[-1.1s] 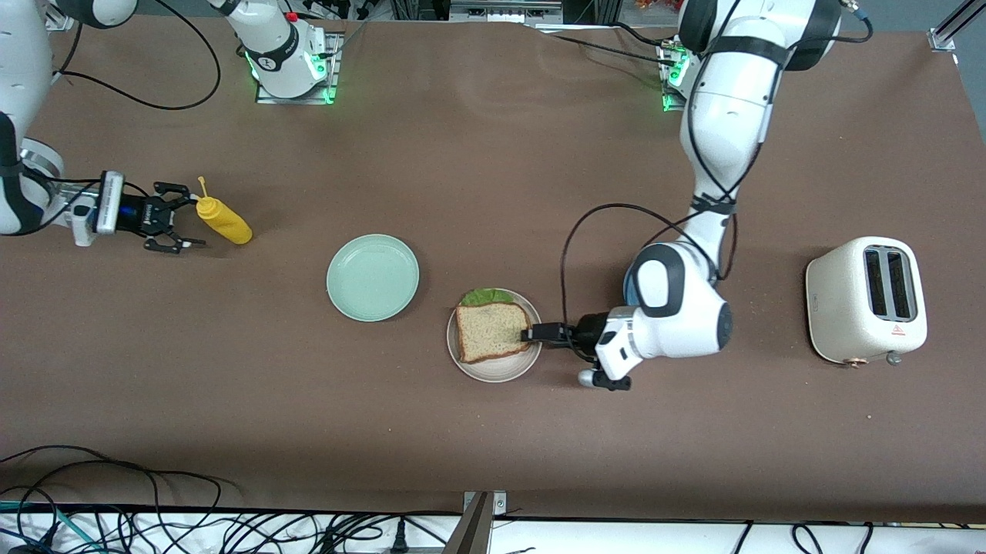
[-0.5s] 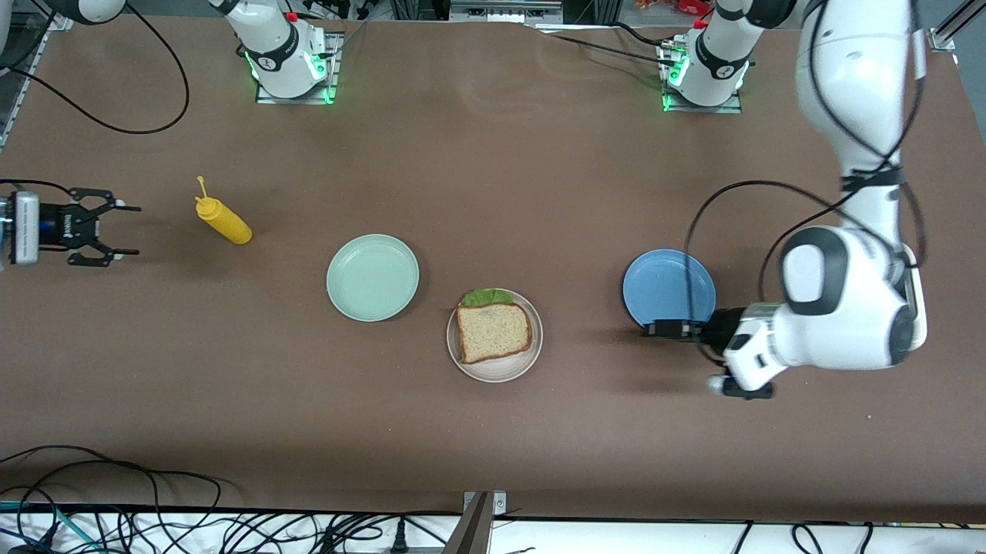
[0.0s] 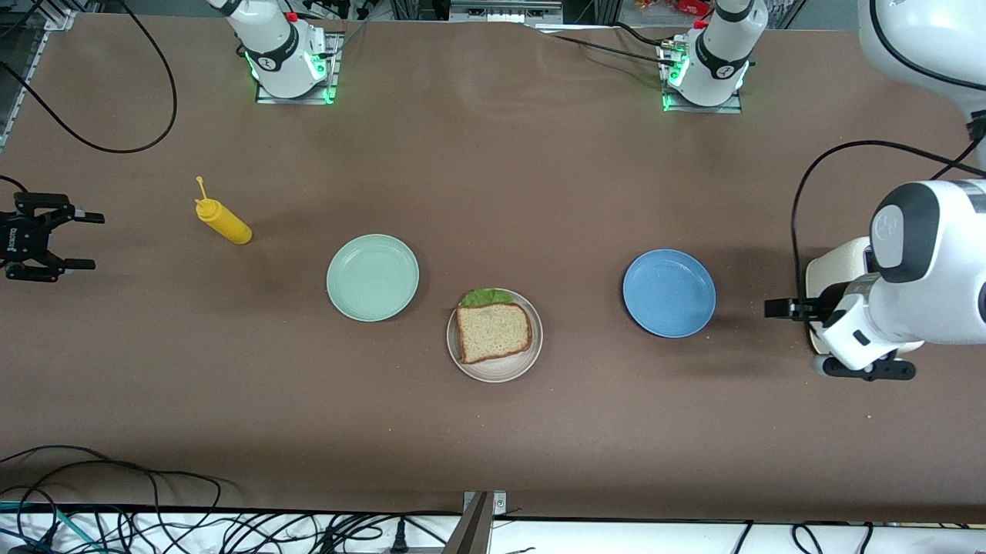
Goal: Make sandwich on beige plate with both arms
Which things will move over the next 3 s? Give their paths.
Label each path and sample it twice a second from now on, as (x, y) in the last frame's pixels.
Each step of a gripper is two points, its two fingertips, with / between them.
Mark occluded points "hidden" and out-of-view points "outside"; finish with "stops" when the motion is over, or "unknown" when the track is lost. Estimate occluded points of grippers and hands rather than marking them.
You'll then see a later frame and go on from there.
robot's left gripper: (765, 311)/(816, 314) (796, 294)/(850, 296) (827, 256)/(885, 256) (841, 214)/(899, 215) (847, 202)/(908, 205) (827, 216)/(885, 220) (845, 219)/(904, 221)
robot's right gripper: (97, 262)/(106, 221) (80, 262)/(101, 230) (73, 233)/(121, 225) (83, 222)/(143, 226) (85, 222)/(137, 227) (112, 219)/(166, 227) (114, 219)/(168, 228)

